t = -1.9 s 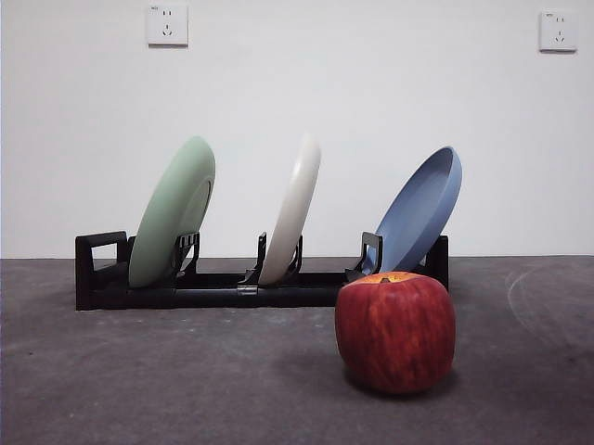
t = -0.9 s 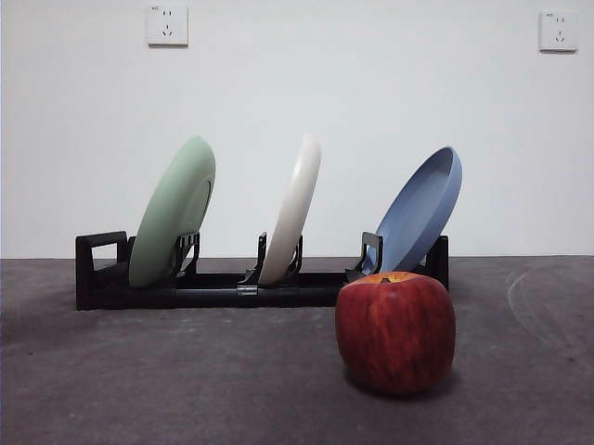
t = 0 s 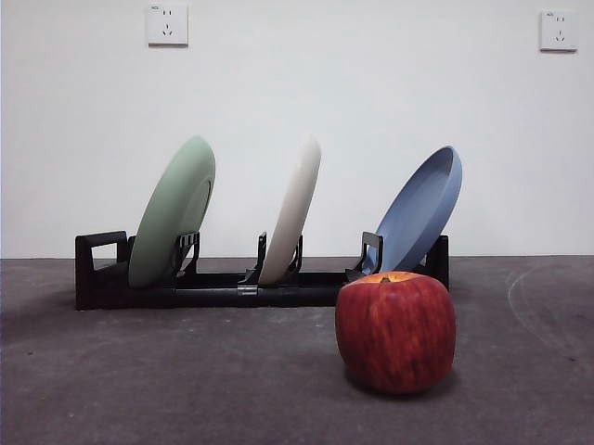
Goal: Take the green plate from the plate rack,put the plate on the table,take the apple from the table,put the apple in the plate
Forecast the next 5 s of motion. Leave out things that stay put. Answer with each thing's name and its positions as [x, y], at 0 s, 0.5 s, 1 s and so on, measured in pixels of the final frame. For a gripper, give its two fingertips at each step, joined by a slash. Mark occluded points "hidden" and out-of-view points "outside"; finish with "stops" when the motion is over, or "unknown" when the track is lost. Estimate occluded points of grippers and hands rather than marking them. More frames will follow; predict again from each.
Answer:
green plate: [173, 211] [173, 211] [173, 211] [173, 211] [171, 211] [169, 163] [168, 66] hidden [72, 185] [111, 274] [141, 333]
left gripper: outside [136, 56]/[193, 3] [158, 85]/[217, 50] [165, 147]/[225, 123] [185, 148]/[208, 146] [196, 106]/[210, 109] [197, 9]/[210, 15] outside [124, 139]/[136, 141] [183, 252]/[192, 254] [226, 334]/[240, 339]

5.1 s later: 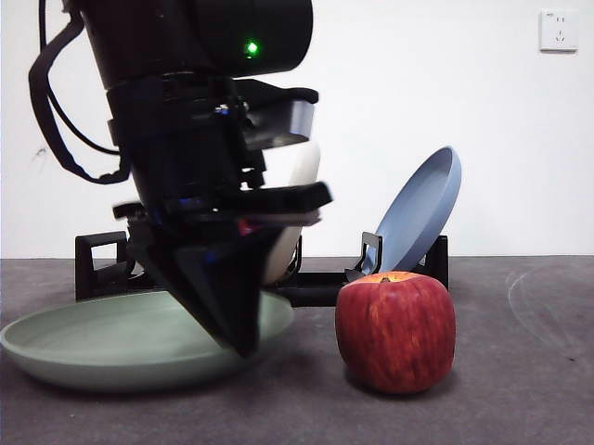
red apple: [395, 332] [395, 332] [395, 332] [395, 332] [395, 332] [396, 332] [422, 332] [261, 63] [184, 184] [163, 279] [161, 297]
left gripper: [232, 347]/[249, 353] [212, 261]/[251, 267] outside outside outside outside outside outside outside outside outside
right gripper: outside outside outside [468, 1]/[562, 80] [318, 199]/[428, 224] [335, 314]/[436, 302] [378, 321]/[450, 301] [226, 28]/[306, 59] [146, 157]/[228, 172] [123, 259]/[205, 259] [120, 278]/[203, 276]

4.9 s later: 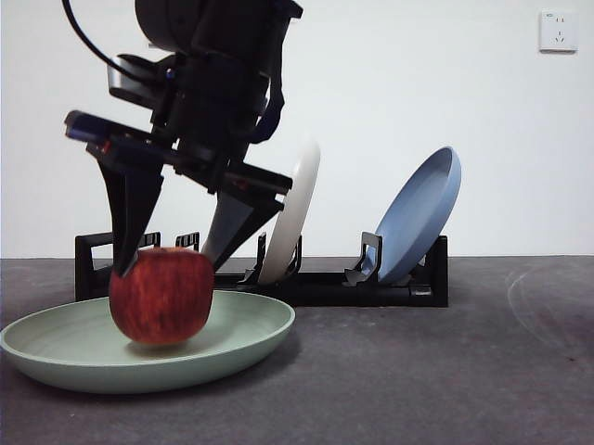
red apple: [162, 295] [160, 304] [158, 304] [148, 305] stops
right gripper: [121, 276]/[203, 274] [119, 286]/[202, 282] [115, 285]/[209, 280] [115, 257]/[225, 262] [144, 120]/[251, 152] outside outside outside outside outside outside

